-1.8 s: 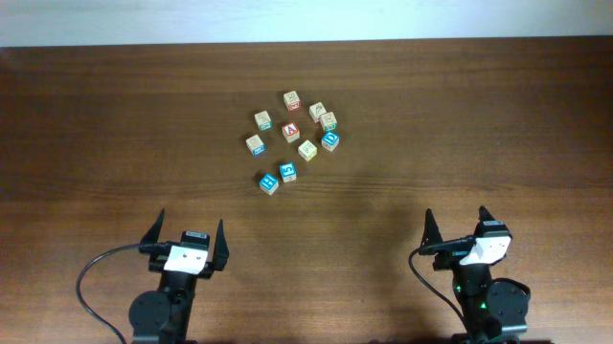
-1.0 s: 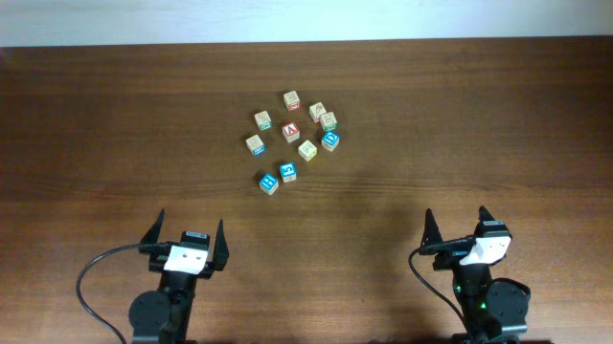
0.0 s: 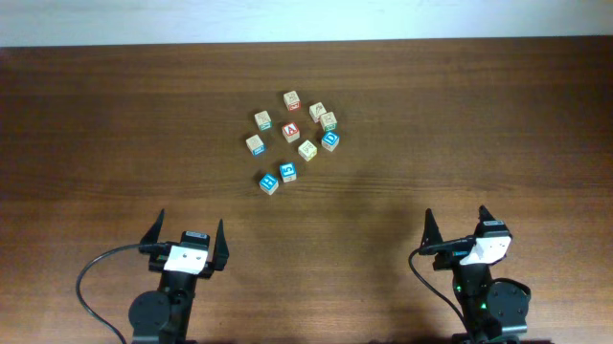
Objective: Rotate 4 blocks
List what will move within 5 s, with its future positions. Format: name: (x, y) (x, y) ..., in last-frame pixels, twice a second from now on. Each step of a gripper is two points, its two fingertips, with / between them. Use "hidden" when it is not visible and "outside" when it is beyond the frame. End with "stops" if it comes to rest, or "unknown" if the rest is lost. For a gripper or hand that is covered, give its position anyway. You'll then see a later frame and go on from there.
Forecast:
wooden block with blue side: (255, 145) (255, 145) (255, 145) (255, 145) hidden (254, 151) (267, 182) (290, 235) stops
robot's left gripper: (165, 211)/(218, 220) (157, 192)/(213, 201) (169, 110)/(221, 122) (218, 123)/(254, 118) (242, 138)/(262, 130) (249, 152)/(259, 149) (273, 197)/(284, 198) (274, 232)/(311, 236) (176, 120)/(217, 105) (144, 119)/(191, 96) (144, 119)/(191, 96)
robot's right gripper: (430, 210)/(479, 207) (425, 206)/(476, 196) (409, 137)/(455, 128) (379, 135)/(407, 138) (370, 138)/(398, 139) (373, 138)/(401, 140) (371, 142)/(399, 143) (371, 142)/(399, 144) (320, 144)/(341, 141) (281, 168)/(300, 165) (281, 169)/(293, 166)

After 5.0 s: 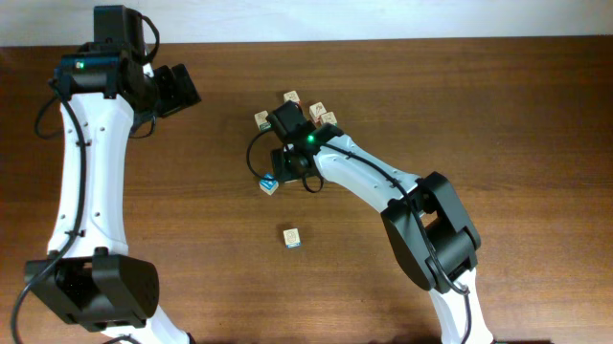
blue 5 block: hidden (316, 208) (311, 227) (309, 231) stops
blue H block: (269, 183) (269, 183) (269, 183) (269, 183) (270, 185) (271, 188) (274, 191) (275, 192) (298, 181) (324, 222) (325, 226)
robot's right gripper: (281, 169)/(293, 166) (308, 202)/(318, 201) (305, 222)/(314, 221) (295, 224)/(313, 221) (260, 179)/(279, 170) (263, 191)/(277, 183) (266, 184)/(282, 178) (264, 192)/(280, 186) (294, 179)/(303, 176) (318, 219)/(327, 217) (308, 215)/(327, 211)

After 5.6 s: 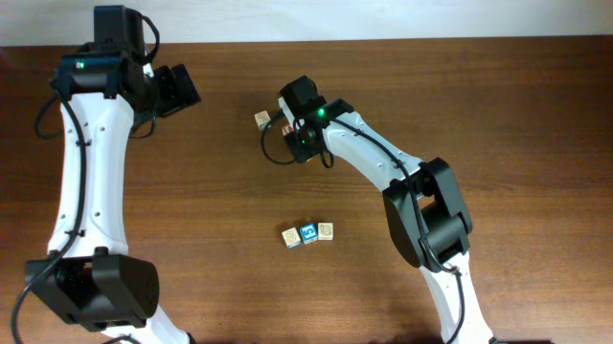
blue H block: (326, 231) (326, 231) (326, 231) (324, 232) (322, 233) (322, 233) (315, 234) (312, 235) hidden hidden hidden
wooden block with yellow face: (308, 152) (339, 179) (342, 226) (343, 231) (344, 235) (343, 237) (330, 237) (328, 238) hidden hidden hidden
robot's left gripper: (144, 119)/(191, 96) (144, 119)/(191, 96) (144, 119)/(191, 96) (144, 119)/(191, 96) (144, 119)/(191, 96) (154, 128)/(200, 106) (194, 151)/(237, 137) (187, 137)/(233, 123) (186, 138)/(233, 123) (186, 138)/(233, 123) (152, 134)/(196, 113)
robot's right gripper: (297, 148)/(311, 140) (331, 169)/(340, 167) (333, 218)/(346, 216) (335, 216)/(348, 215) (333, 220)/(355, 217) (354, 241)/(370, 240) (338, 235)/(353, 234) (324, 248)/(324, 247) (329, 251)/(330, 251) (324, 240)/(324, 240) (284, 256)/(284, 256)

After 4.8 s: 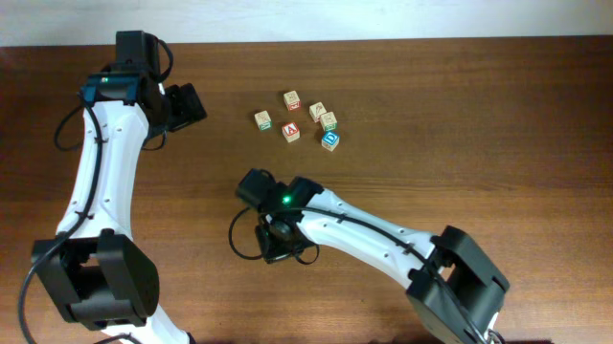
blue H block: hidden hidden hidden (312, 235) (311, 235) (310, 235) (310, 235) (310, 235) (311, 235) (311, 235) (299, 231)
wooden block with yellow face: hidden hidden (328, 235) (327, 235) (327, 235) (326, 235) (326, 235) (326, 235) (326, 235) (327, 235) (313, 229)
robot's left gripper: (152, 133)/(197, 113) (152, 136)/(196, 115) (157, 140)/(197, 121) (196, 210)/(213, 204) (217, 186)/(217, 186) (214, 183)/(214, 183) (249, 229)/(249, 229) (268, 235)/(268, 235) (273, 237)/(273, 237) (274, 236)/(274, 236) (268, 236)/(268, 236)
robot's right gripper: (280, 250)/(280, 250) (284, 250)/(284, 250) (282, 236)/(282, 236) (348, 229)/(348, 229) (336, 237)/(336, 237) (349, 204)/(350, 204) (350, 231)/(351, 231) (349, 230)/(349, 230) (346, 229)/(346, 229) (337, 233)/(337, 233) (326, 231)/(326, 231)

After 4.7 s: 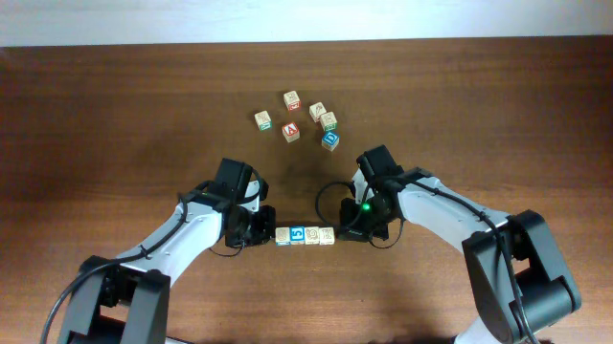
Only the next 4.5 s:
blue 5 block: (297, 235) (281, 231) stops
blue H block: (311, 235) (291, 228) (280, 227) stops
wooden block with yellow face: (327, 235) (303, 225) (284, 223) (274, 225) stops
robot's left gripper: (274, 236)/(274, 236) (261, 236)/(261, 236) (270, 241)/(270, 241) (234, 212)/(234, 212) (201, 157)/(206, 156) (165, 166)/(215, 153) (165, 166)/(214, 152) (165, 166)/(214, 152) (150, 168)/(207, 171) (156, 215)/(210, 219)
robot's right gripper: (337, 236)/(337, 236) (311, 220)/(312, 220) (281, 215)/(282, 215) (275, 220)/(275, 220) (290, 176)/(299, 174) (463, 197)/(531, 192) (435, 204)/(488, 199) (419, 214)/(467, 206) stops

